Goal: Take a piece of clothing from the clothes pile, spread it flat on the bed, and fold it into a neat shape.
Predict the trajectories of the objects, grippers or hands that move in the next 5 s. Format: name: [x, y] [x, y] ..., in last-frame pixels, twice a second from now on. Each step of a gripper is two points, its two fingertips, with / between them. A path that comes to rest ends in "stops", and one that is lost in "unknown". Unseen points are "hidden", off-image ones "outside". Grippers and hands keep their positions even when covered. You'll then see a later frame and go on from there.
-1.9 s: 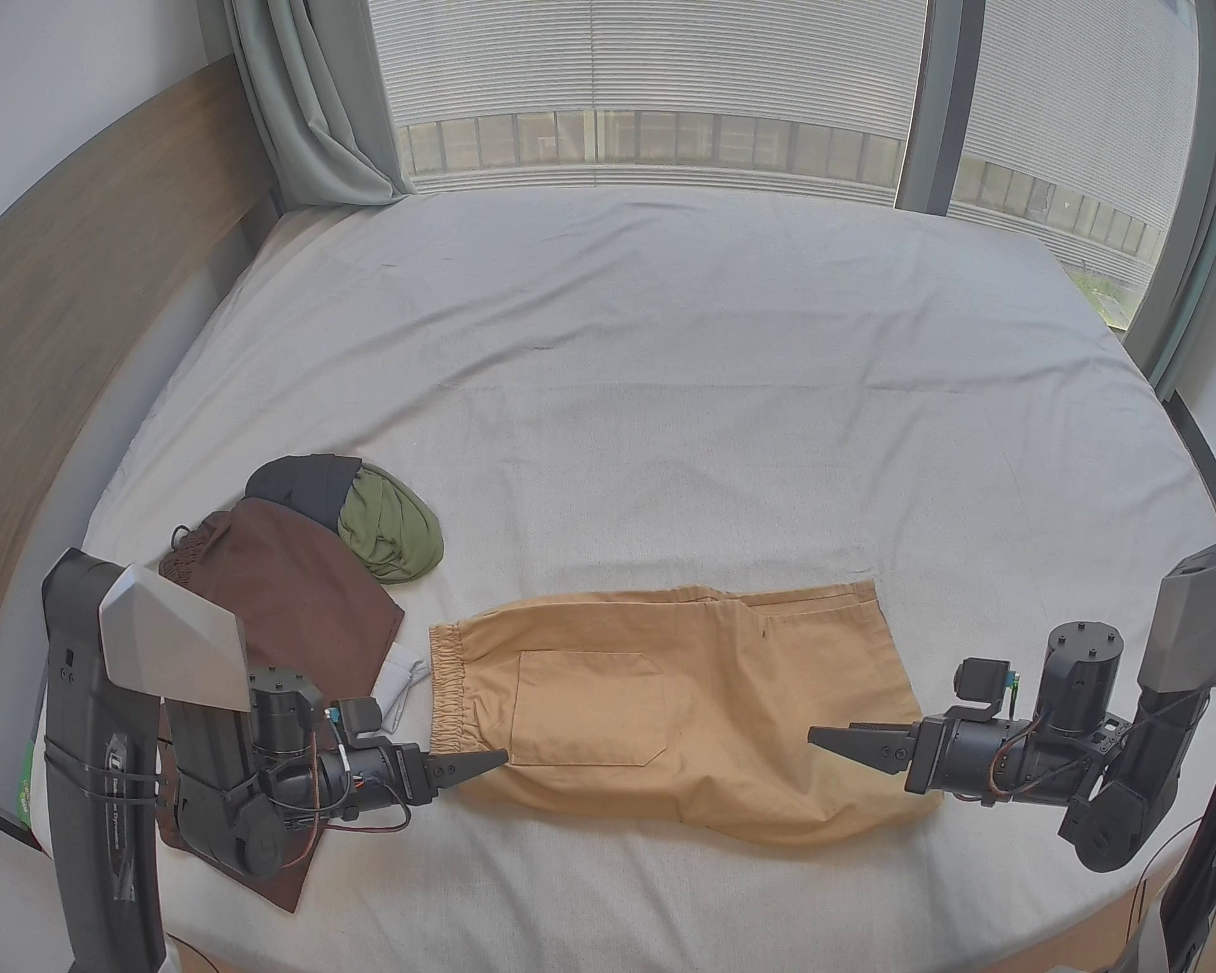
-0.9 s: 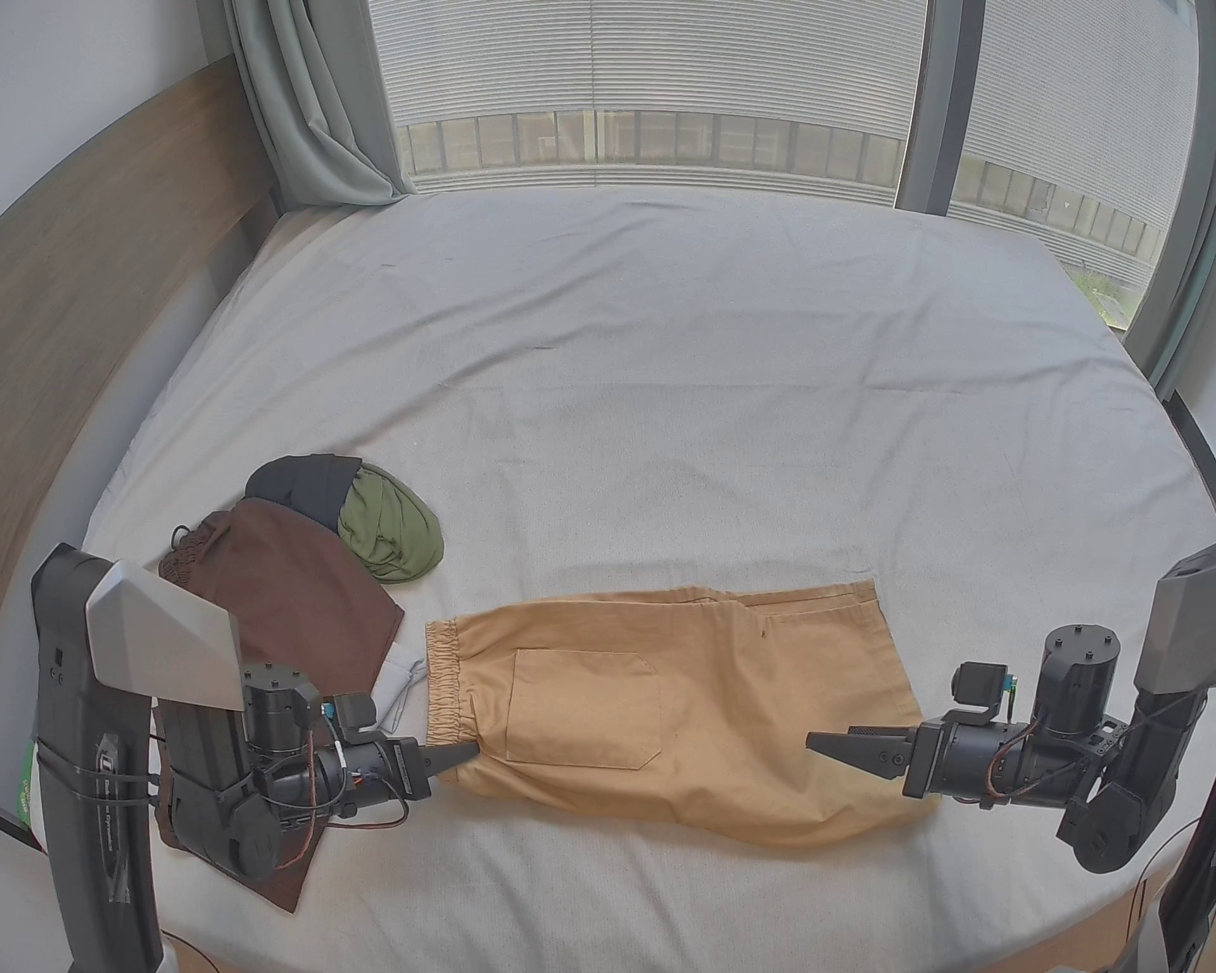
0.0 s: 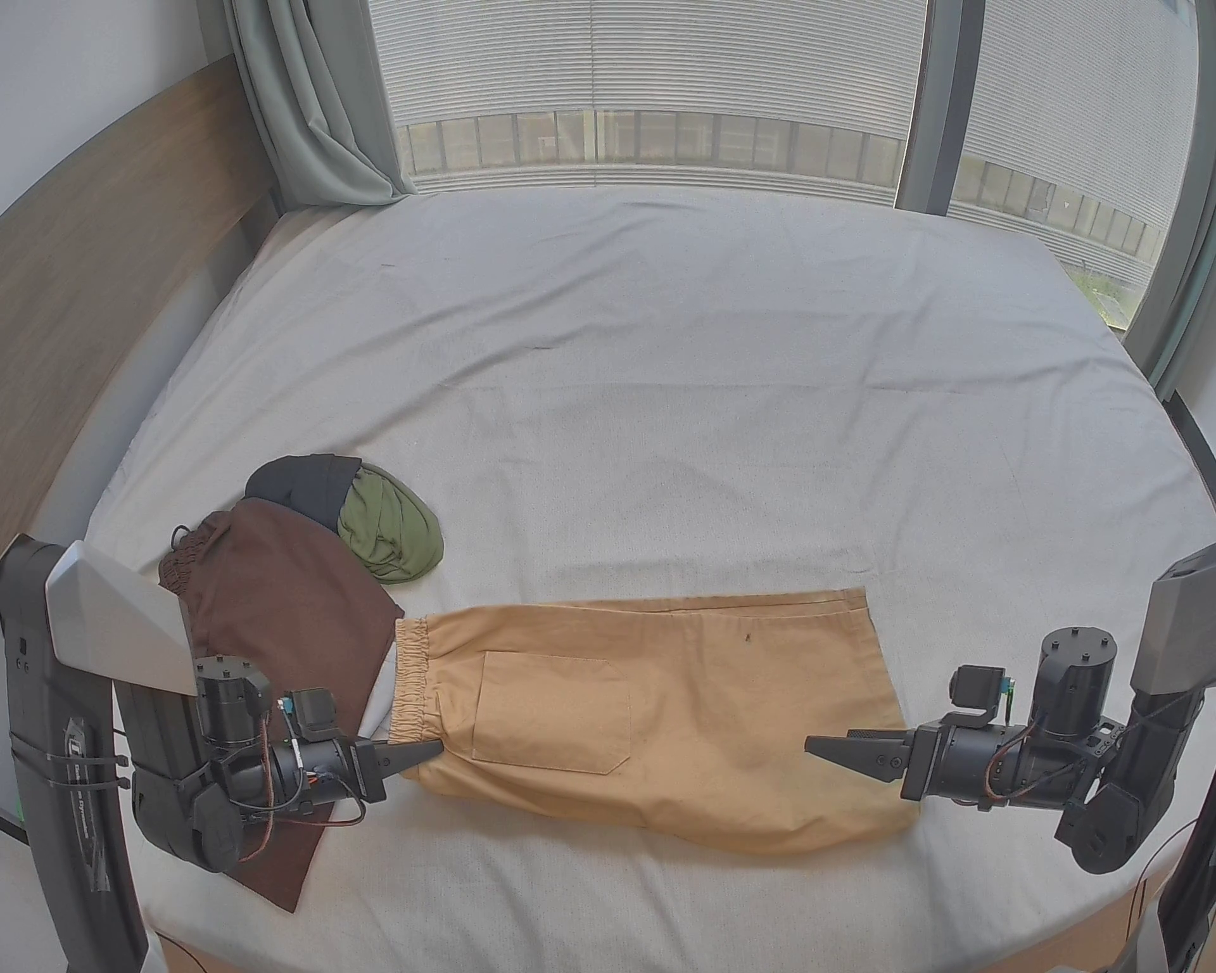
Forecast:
tan shorts: [665, 716] [653, 720] [630, 728] [602, 737] [616, 737] [627, 736] [641, 734] [658, 734] [675, 733] [689, 733] [702, 735]
robot's left gripper: [431, 745]/[439, 747] [421, 751]/[429, 752] [386, 744]/[394, 745] [352, 748]/[359, 750] [378, 740]/[386, 743] [430, 732]/[438, 736] [485, 710]/[494, 715] [528, 707]/[537, 713] [584, 709]/[594, 713] [628, 719]/[637, 724] [669, 739]/[678, 741]
robot's right gripper: [809, 740]/[850, 731] [810, 737]/[851, 729] [807, 740]/[848, 731] [806, 742]/[847, 732] [807, 742]/[848, 732] [808, 738]/[849, 728] [809, 738]/[849, 728] [811, 734]/[851, 724] [813, 730]/[853, 721] [815, 726]/[855, 717] [820, 713]/[859, 705]

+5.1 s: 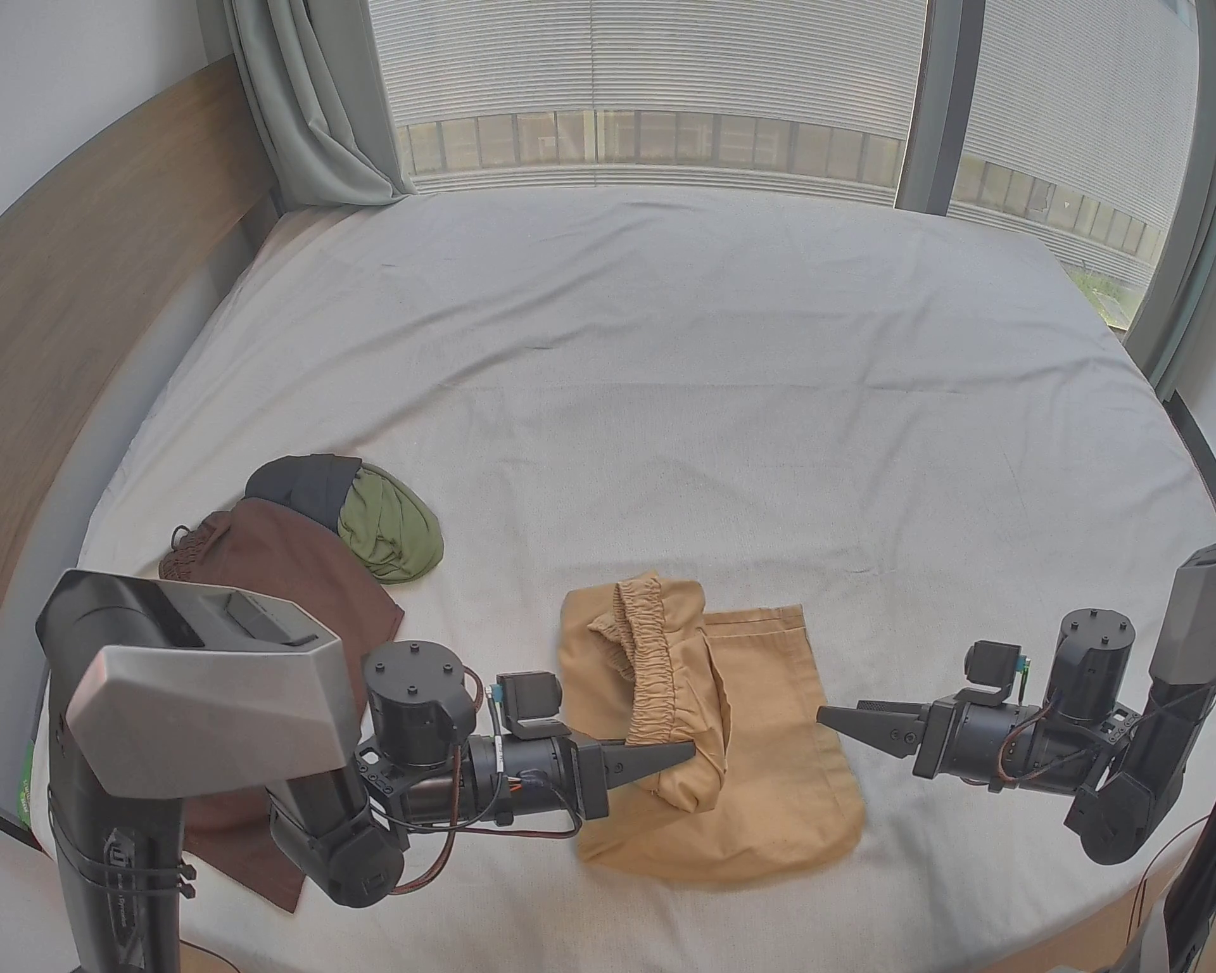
robot's left gripper: [681, 747]/[690, 750] [701, 771]/[711, 774] [698, 762]/[738, 776] [665, 734]/[725, 750] [562, 688]/[619, 696] [446, 658]/[495, 677] [384, 644]/[424, 668] [369, 637]/[407, 662] [371, 638]/[409, 667] [370, 637]/[408, 666] [374, 649]/[412, 695]
robot's right gripper: [821, 710]/[860, 702] [825, 700]/[864, 693] [829, 694]/[867, 688] [820, 707]/[858, 699] [785, 770]/[827, 755] [770, 818]/[815, 803] [765, 849]/[814, 830] [770, 817]/[818, 801] [793, 704]/[837, 706] [786, 712]/[835, 717] [801, 744]/[850, 730]

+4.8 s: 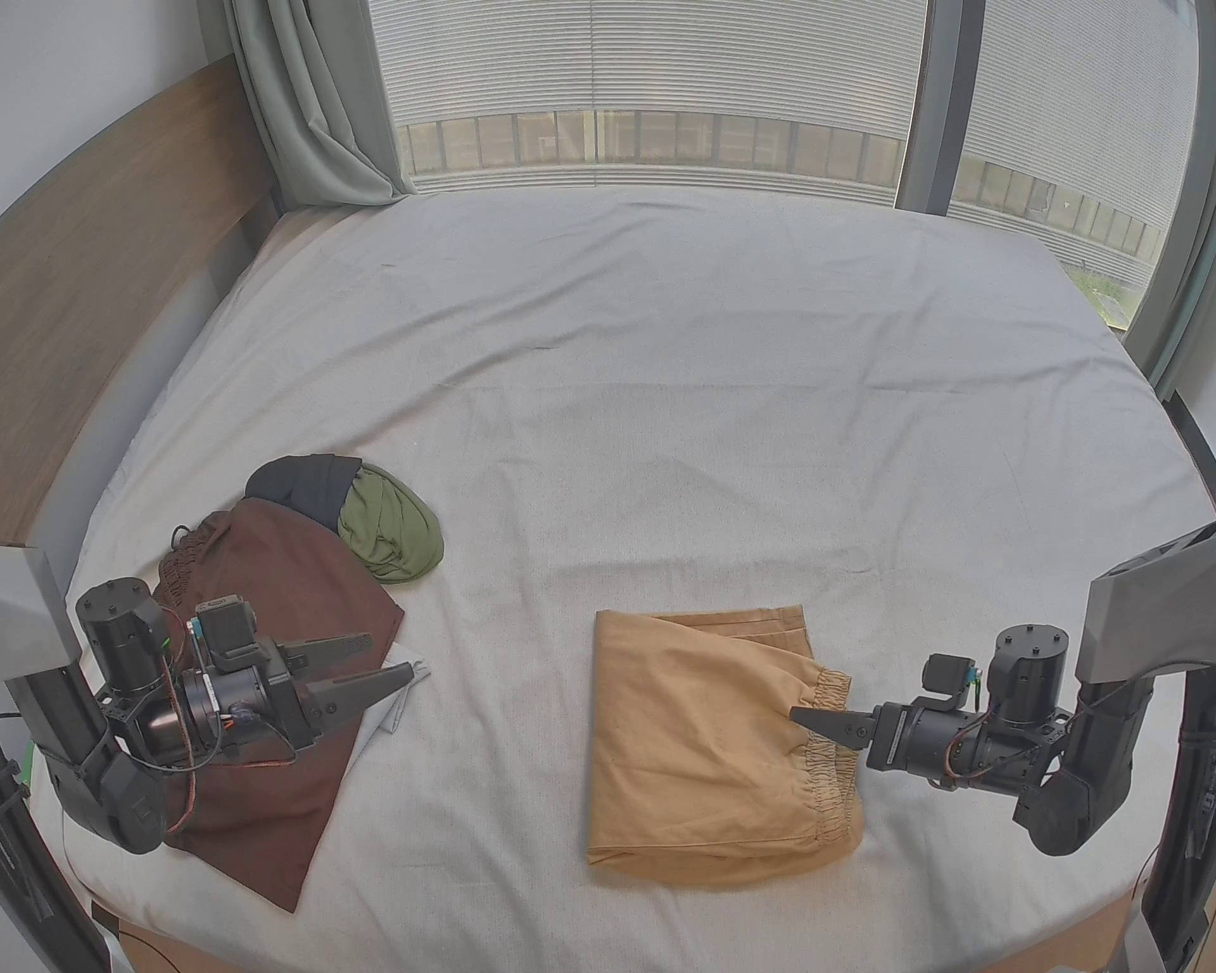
tan shorts: [722, 747] [722, 747] [722, 747] [723, 747] [726, 747] [729, 736] [733, 726] [735, 725] [737, 726] [727, 720] [709, 688]
robot's left gripper: [371, 641]/[409, 674] [378, 662]/[414, 718] [376, 668]/[413, 727] [377, 669]/[413, 728] [378, 671]/[414, 730] [376, 665]/[414, 731] [375, 661]/[415, 738] stops
robot's right gripper: [794, 711]/[842, 714] [819, 809]/[868, 774] [814, 838]/[864, 810] [785, 833]/[834, 819] [800, 823]/[811, 820] [803, 807]/[810, 804] [814, 757]/[821, 754] [811, 746]/[818, 742] [809, 733]/[816, 728] [794, 719]/[801, 714] [780, 663]/[785, 659]

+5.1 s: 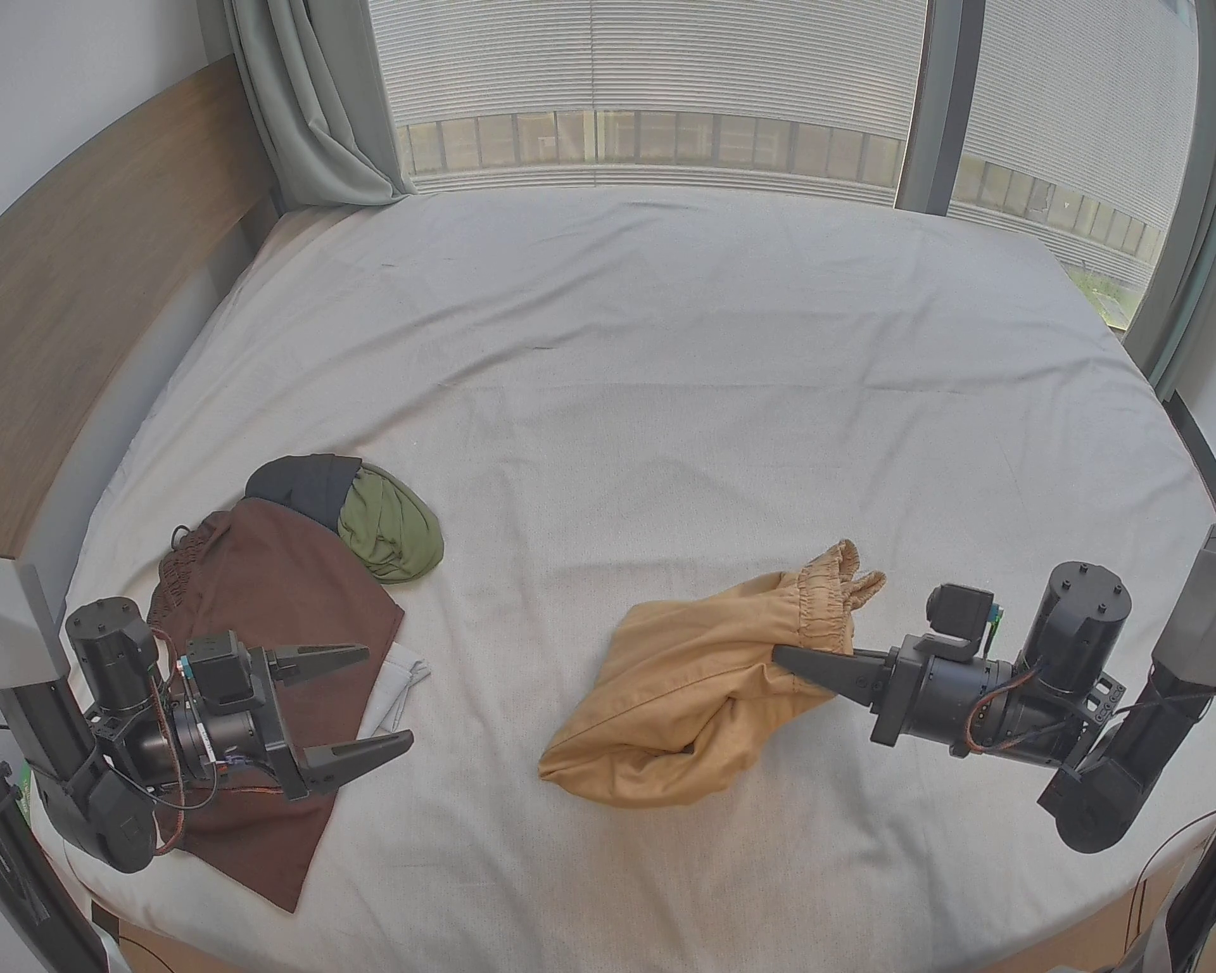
tan shorts: [705, 680] [697, 631] [684, 592] [671, 553] [667, 494] [666, 469] [664, 454] [663, 439] [658, 431] [655, 501] [660, 530]
robot's right gripper: [777, 647]/[782, 644] [766, 592]/[771, 590] [749, 557]/[754, 555] [734, 509]/[739, 510] [728, 440]/[734, 443] [728, 434]/[733, 437] [720, 415]/[725, 418] [712, 379]/[717, 383] [701, 378]/[706, 381] [705, 491]/[710, 493] [728, 556]/[733, 558]

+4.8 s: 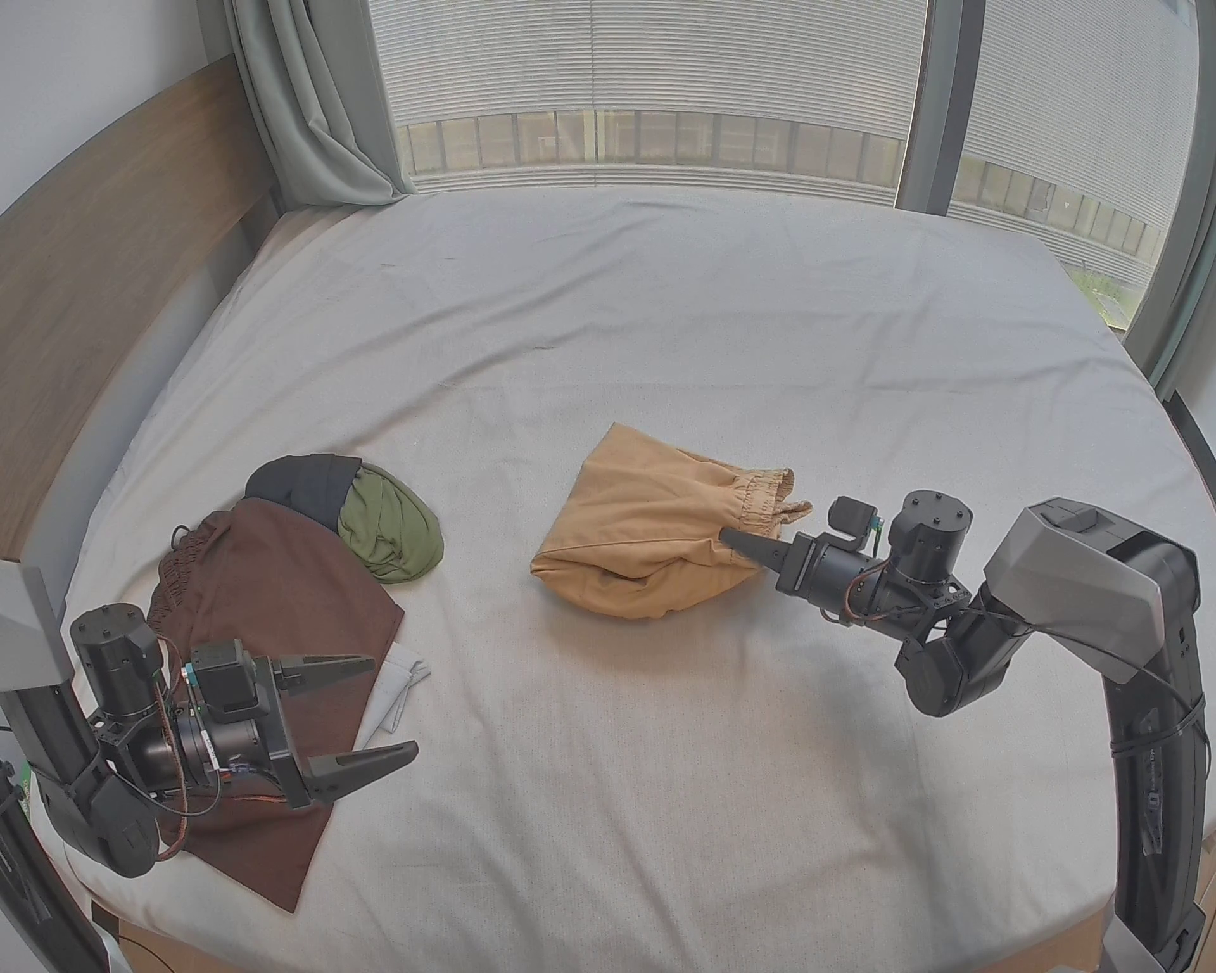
tan shorts: [657, 525] [664, 538] [667, 544] stops
robot's left gripper: [374, 666]/[413, 749] [374, 666]/[414, 749] [374, 665]/[414, 749] [375, 664]/[415, 748] [373, 660]/[413, 744] [372, 659]/[412, 742] [371, 658]/[411, 741] [376, 660]/[416, 745] [413, 687]/[449, 794] [421, 714]/[453, 856] [375, 675]/[414, 867]
robot's right gripper: [726, 532]/[731, 534] [727, 579]/[732, 581] [726, 596]/[736, 598] [774, 577]/[807, 587] [773, 518]/[805, 529] [724, 533]/[760, 542] [713, 579]/[754, 583] [723, 540]/[765, 546] [758, 537]/[808, 531] [811, 565]/[874, 536] [888, 579]/[954, 539]

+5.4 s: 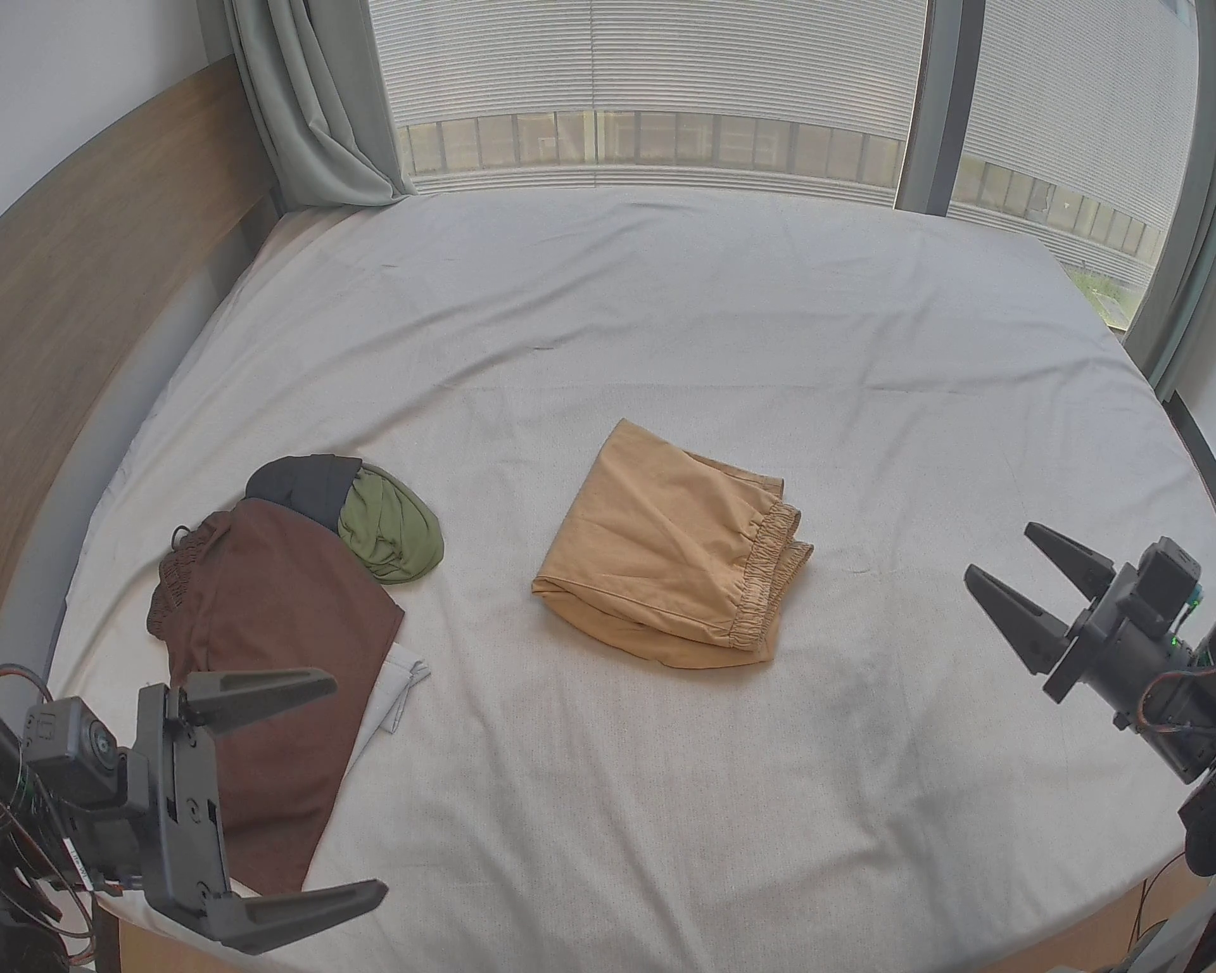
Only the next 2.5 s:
robot's left gripper: [327, 688]/[373, 885] [237, 728]/[293, 927] [169, 786]/outside [129, 824]/outside [124, 854]/outside [82, 817]/[173, 902]
robot's right gripper: [975, 568]/[1033, 526] [1108, 555]/[1151, 509] [1180, 660]/[1213, 595] [1191, 787]/outside [1174, 790]/outside [1143, 816]/[1209, 765]

